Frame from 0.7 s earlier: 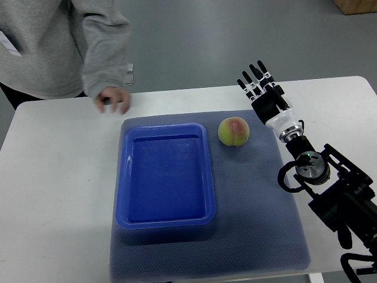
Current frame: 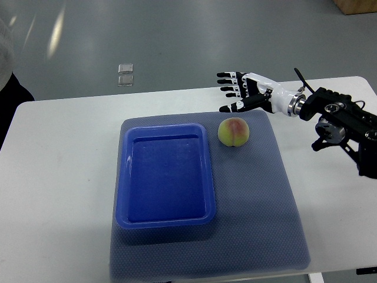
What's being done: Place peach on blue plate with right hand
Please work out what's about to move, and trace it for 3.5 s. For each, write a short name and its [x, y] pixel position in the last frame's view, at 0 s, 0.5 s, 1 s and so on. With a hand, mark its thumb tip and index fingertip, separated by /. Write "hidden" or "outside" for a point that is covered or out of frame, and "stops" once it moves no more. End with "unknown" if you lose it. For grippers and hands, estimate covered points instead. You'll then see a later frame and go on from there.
yellow-red peach: [234, 131] [234, 131] [233, 130] [222, 130] [176, 149] [151, 163] [157, 167] [157, 167]
right black and white robot hand: [220, 110]/[218, 75] [231, 131]/[220, 98] [236, 143]/[222, 112] [223, 144]/[214, 117] [180, 163]/[166, 136] [160, 166]/[141, 135] [174, 143]/[151, 106] [255, 107]/[227, 67]

